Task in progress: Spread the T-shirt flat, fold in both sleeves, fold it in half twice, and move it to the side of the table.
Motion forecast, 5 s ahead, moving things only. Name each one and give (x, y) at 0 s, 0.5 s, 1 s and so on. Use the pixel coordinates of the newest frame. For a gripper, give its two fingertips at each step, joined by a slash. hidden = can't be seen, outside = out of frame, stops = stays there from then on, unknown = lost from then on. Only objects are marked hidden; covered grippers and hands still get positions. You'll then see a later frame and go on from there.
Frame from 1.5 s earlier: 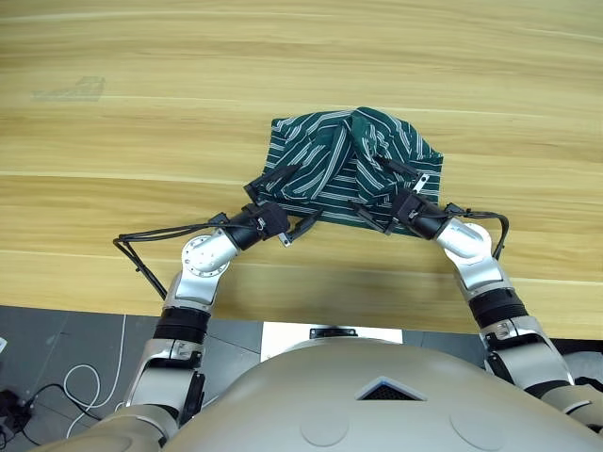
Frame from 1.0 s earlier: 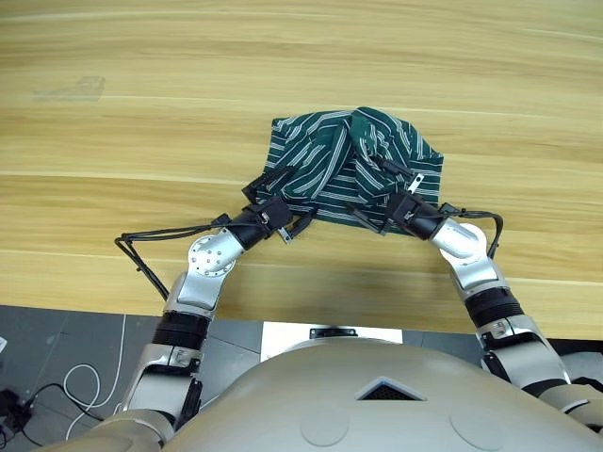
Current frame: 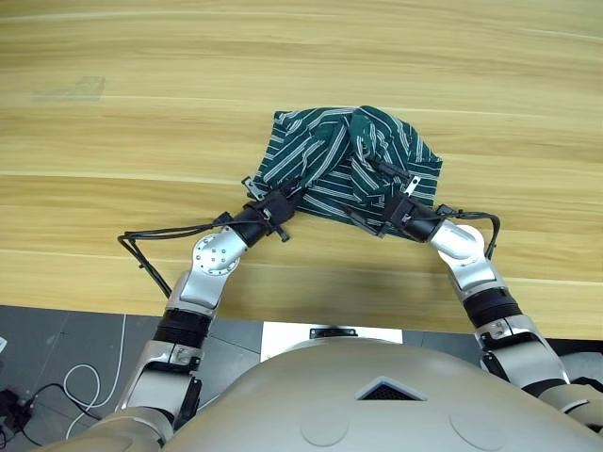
left gripper: (301, 179)/(305, 186) (302, 177)/(311, 190) (303, 175)/(318, 194) (306, 159)/(328, 185) (310, 161)/(328, 187) (315, 170)/(325, 182) (304, 166)/(311, 171) (304, 162)/(311, 166) (303, 160)/(310, 163) (302, 155)/(309, 160) (309, 155)/(315, 160)
right gripper: (367, 159)/(341, 206) (374, 160)/(348, 206) (381, 161)/(355, 206) (381, 159)/(358, 203) (381, 157)/(357, 201) (381, 156)/(355, 200) (396, 154)/(367, 197) (395, 161)/(370, 197) (409, 139)/(383, 179) (405, 139)/(377, 185) (389, 153)/(369, 187)

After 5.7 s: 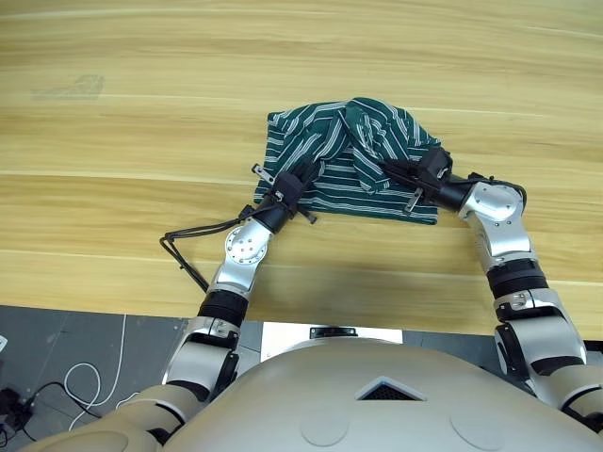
green striped T-shirt: (351, 162) (353, 159) (354, 168) (352, 168) (349, 71) (341, 50) (334, 157) (334, 159) (334, 157) (335, 156) (366, 138)
left gripper: (313, 157)/(319, 162) (307, 151)/(314, 155) (279, 157)/(285, 161) (257, 153)/(262, 159) (221, 12)/(228, 16) (219, 67)/(227, 68) (268, 234)/(272, 239) (261, 234)/(279, 253) (181, 133)/(214, 145) (187, 22)/(233, 24) (191, 0)/(240, 0)
right gripper: (384, 160)/(381, 165) (398, 145)/(396, 150) (419, 165)/(416, 171) (457, 153)/(453, 157) (489, 0)/(482, 0) (483, 64)/(477, 66) (452, 225)/(449, 231) (452, 224)/(442, 242) (487, 138)/(465, 166) (379, 77)/(355, 101) (408, 82)/(383, 100)

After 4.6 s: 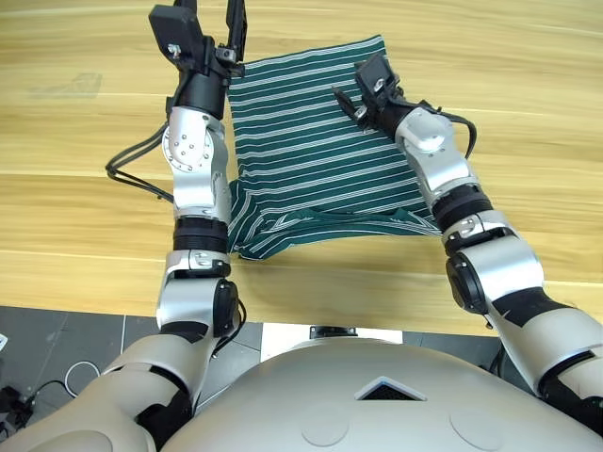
green striped T-shirt: (335, 156) (373, 134) (386, 130) (389, 129) (385, 142) (369, 168) (366, 177) (362, 169) (355, 171) stops
left gripper: (188, 0)/(237, 0) (191, 0)/(240, 0) (249, 86)/(281, 101) (275, 110)/(297, 137) (281, 116)/(301, 143) (278, 118)/(299, 144) (264, 139)/(289, 162) (236, 173)/(267, 193) (205, 179)/(240, 195) (185, 174)/(214, 192) (194, 170)/(208, 193)
right gripper: (357, 65)/(333, 89) (421, 86)/(396, 103) (387, 68)/(363, 88) (381, 117)/(359, 138) (358, 168)/(344, 195) (359, 201)/(348, 230) (384, 114)/(367, 138) (388, 116)/(367, 130) (464, 84)/(438, 99) (546, 94)/(521, 100) (601, 128)/(590, 120)

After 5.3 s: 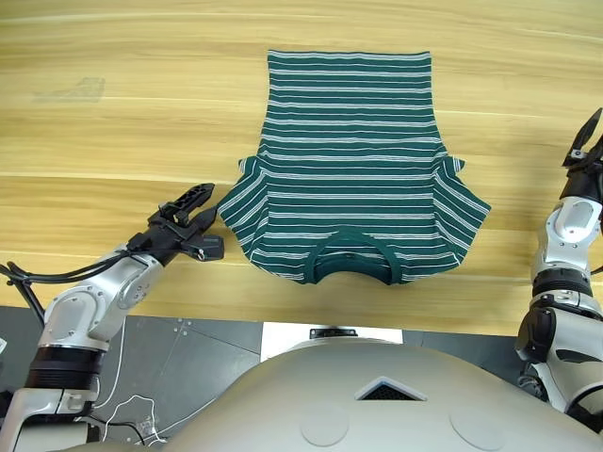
green striped T-shirt: (351, 172) (352, 173) (354, 173) (355, 173) (355, 173) (357, 173) (359, 172) stops
left gripper: (215, 185)/(219, 206) (208, 186)/(212, 210) (225, 176)/(228, 201) (234, 175)/(237, 194) (241, 182)/(242, 188) (258, 181)/(259, 187) (274, 181)/(276, 186) (296, 183)/(298, 187) (304, 198)/(309, 209) (293, 209)/(302, 223) (272, 209)/(283, 222)
right gripper: (601, 115)/(601, 107) (601, 115)/(596, 109) (601, 116)/(593, 110) (601, 115)/(590, 109) (601, 113)/(588, 106) (601, 114)/(584, 108) (601, 115)/(581, 110) (601, 116)/(574, 111) (601, 117)/(571, 111) (593, 96)/(555, 98) (557, 148)/(530, 166)

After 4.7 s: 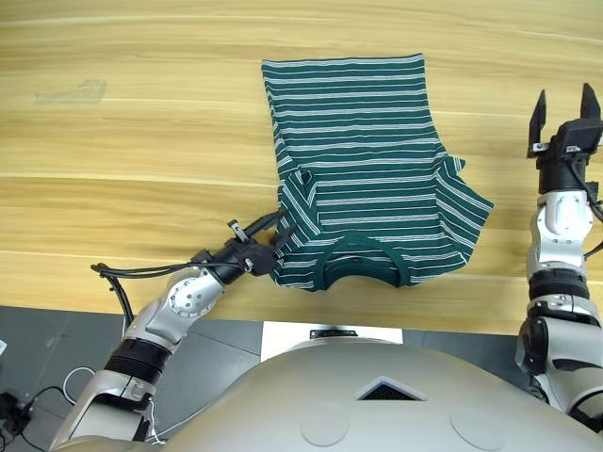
left gripper: (287, 211)/(297, 224) (262, 207)/(274, 220) (153, 75)/(182, 88) (170, 79)/(197, 91) (173, 90)/(200, 102) (184, 105)/(208, 116) (195, 113)/(217, 122) (204, 119)/(225, 127) (277, 178)/(288, 192) (312, 174)/(317, 185) (258, 162)/(265, 176)
right gripper: (586, 83)/(544, 89) (538, 192)/(520, 217) (494, 189)/(481, 212) (481, 187)/(478, 202) (481, 185)/(481, 190) (443, 202)/(441, 207) (417, 205)/(417, 210) (416, 202)/(412, 218) (531, 64)/(505, 77) (488, 92)/(466, 103) (444, 169)/(428, 186)

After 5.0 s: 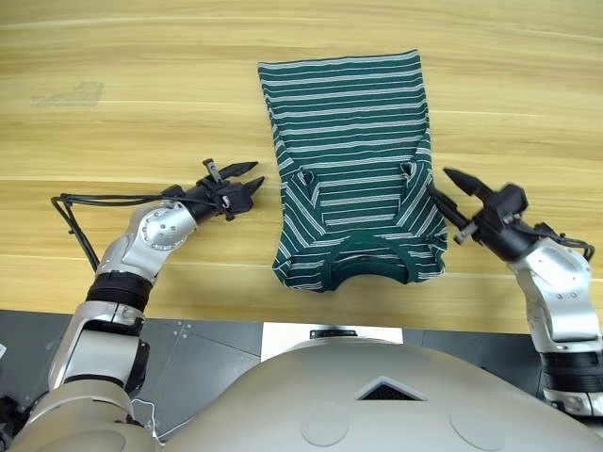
green striped T-shirt: (354, 170) (357, 170) (347, 166) (339, 163) (344, 164) (342, 166) (335, 174) (333, 178) stops
left gripper: (258, 162)/(265, 176) (307, 171)/(315, 193) (307, 175)/(313, 194) (304, 176)/(309, 193) (302, 173)/(310, 189) (299, 172)/(305, 188) (227, 158)/(240, 173) (220, 197)/(225, 217) (240, 223)/(236, 247) (256, 232)/(249, 257) (272, 240)/(264, 266)
right gripper: (444, 169)/(428, 186) (460, 238)/(454, 257) (438, 218)/(431, 239) (411, 209)/(402, 231) (407, 234)/(400, 252) (420, 222)/(412, 240) (443, 204)/(435, 220) (436, 216)/(431, 239) (409, 244)/(406, 270) (399, 251)/(399, 275) (392, 252)/(395, 274)

